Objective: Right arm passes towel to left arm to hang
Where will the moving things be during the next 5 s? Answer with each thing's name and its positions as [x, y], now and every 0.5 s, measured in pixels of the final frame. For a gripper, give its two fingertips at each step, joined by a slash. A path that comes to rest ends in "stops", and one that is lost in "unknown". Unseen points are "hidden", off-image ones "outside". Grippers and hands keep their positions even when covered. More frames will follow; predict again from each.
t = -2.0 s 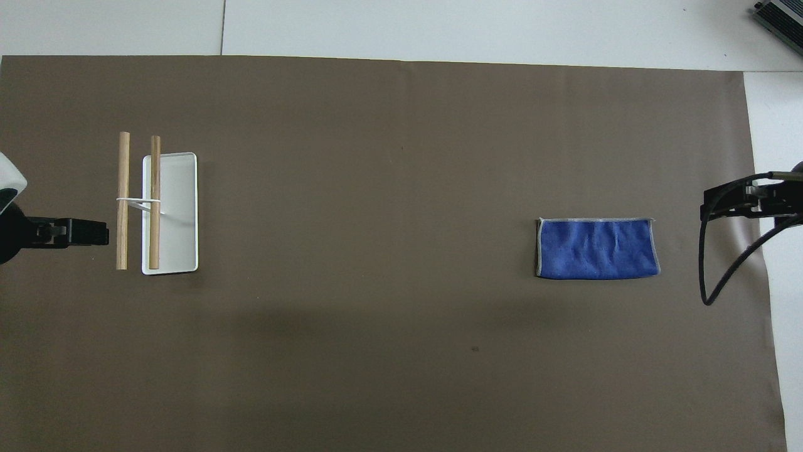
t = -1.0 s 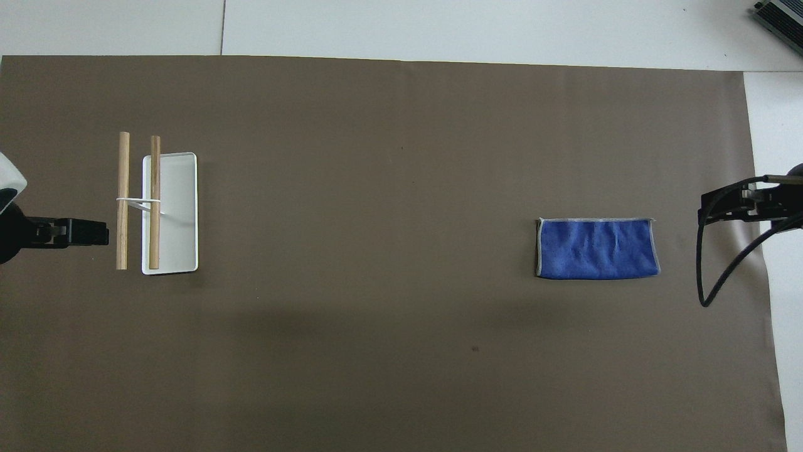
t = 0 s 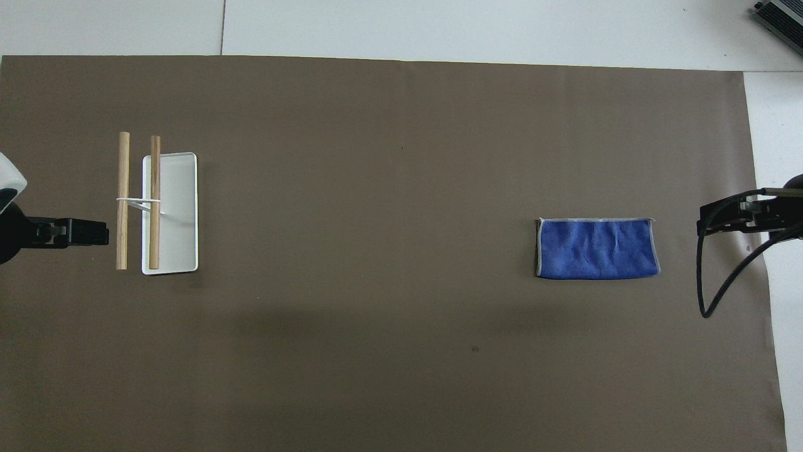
blue towel: [597, 249] [597, 249] [597, 249] [597, 249] [597, 249] [596, 248] [592, 246] [579, 230] [544, 213] [483, 194] [414, 184]
robot's left gripper: [102, 236]/[34, 238] [102, 236]/[34, 238] [102, 236]/[34, 238] [102, 236]/[34, 238] [102, 236]/[34, 238] [102, 236]/[34, 238] [104, 236]/[35, 238] [92, 230]/[23, 233] [106, 193]/[49, 212] [181, 150]/[160, 202] [290, 146]/[289, 205]
robot's right gripper: [771, 235]/[703, 229] [748, 235]/[687, 234] [693, 232]/[643, 238] [650, 237]/[607, 240] [637, 246]/[596, 249] [630, 246]/[594, 248] [611, 245]/[608, 245] [606, 227]/[604, 227] [558, 209]/[557, 208] [495, 187]/[494, 185] [432, 172]/[432, 170]

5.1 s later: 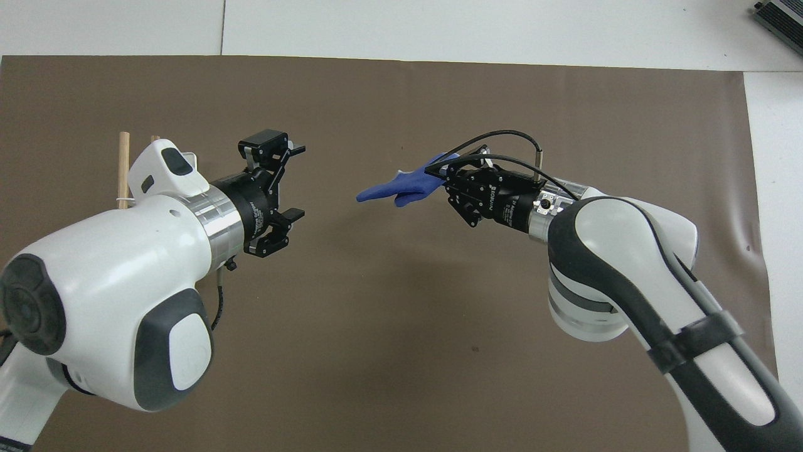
blue towel: [406, 183] [375, 189] [373, 186] [371, 184] [371, 181] [332, 190] [225, 168] [179, 159] [156, 156] [147, 161] [145, 174]
robot's left gripper: [300, 148]/[299, 207] [352, 182]/[347, 236] [342, 167]/[340, 219] [333, 160]/[332, 194] [335, 175]/[335, 176] [301, 160]/[301, 160] [197, 136]/[197, 137] [134, 135]/[134, 136] [85, 136]/[85, 137] [84, 167]/[84, 168] [87, 204]/[87, 204]
robot's right gripper: [426, 174]/[426, 172] [388, 180]/[388, 177] [388, 176]/[388, 174] [389, 175]/[389, 173] [389, 175]/[389, 173] [404, 175]/[405, 159] [453, 186]/[430, 155] [530, 168]/[493, 157] [571, 172]/[527, 171] [621, 184]/[567, 181] [691, 197]/[627, 185]

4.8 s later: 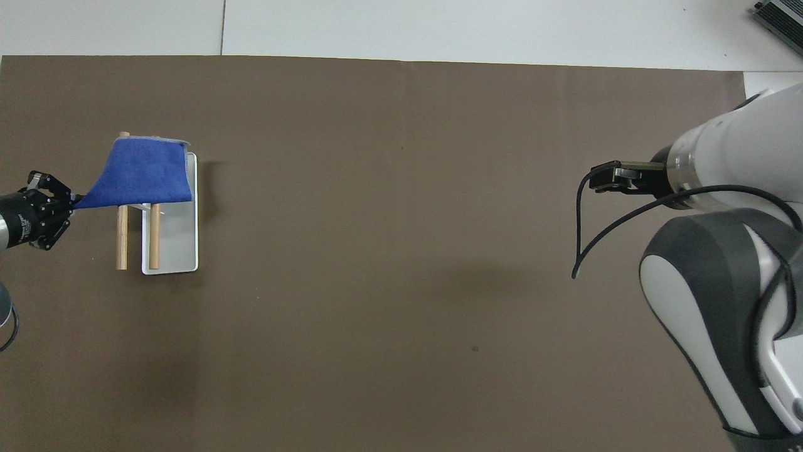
robot's left gripper: [80, 198]/[80, 199] [105, 212]/[105, 213] [108, 204]/[105, 225] [86, 167]/[82, 215] [88, 155]/[57, 197] [88, 170]/[37, 200] [70, 188]/outside [69, 196]/outside [71, 181]/outside [88, 177]/[18, 187] [91, 195]/[20, 203]
robot's right gripper: [662, 192]/[600, 185] [759, 216]/[696, 193] [754, 235]/[691, 224] [730, 231]/[666, 224] [737, 220]/[671, 215] [730, 222]/[667, 214] [727, 223]/[663, 217] [726, 223]/[663, 217] [727, 223]/[663, 217] [729, 224]/[665, 217] [733, 222]/[669, 215]

